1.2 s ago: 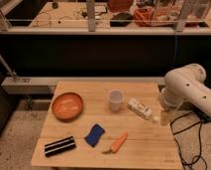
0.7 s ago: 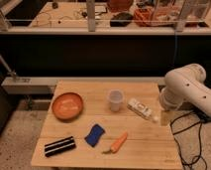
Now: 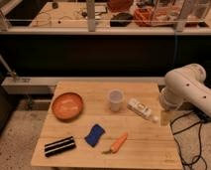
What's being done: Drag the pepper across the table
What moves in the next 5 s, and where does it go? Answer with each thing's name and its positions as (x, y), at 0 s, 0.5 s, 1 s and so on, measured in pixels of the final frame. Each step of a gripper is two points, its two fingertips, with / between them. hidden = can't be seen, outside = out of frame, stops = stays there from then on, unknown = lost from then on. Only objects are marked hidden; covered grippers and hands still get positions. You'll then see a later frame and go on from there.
robot's right gripper: (162, 122)/(156, 98) (161, 123)/(154, 99) (151, 125)/(142, 101) (146, 128)/(136, 105) (144, 131)/(132, 108) (142, 133)/(128, 111) (139, 136)/(124, 115) (137, 138)/(120, 119) (135, 142)/(118, 122) (133, 145)/(116, 125) (130, 148)/(114, 128)

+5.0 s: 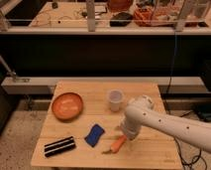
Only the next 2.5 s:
orange pepper: (118, 144) (118, 144) (118, 144) (121, 145) (125, 146) (130, 143)
robot's right gripper: (130, 148)/(114, 128) (128, 150)/(112, 131) (125, 150)/(112, 134) (120, 145)/(116, 141) (126, 142)/(125, 141) (131, 140)/(130, 139)

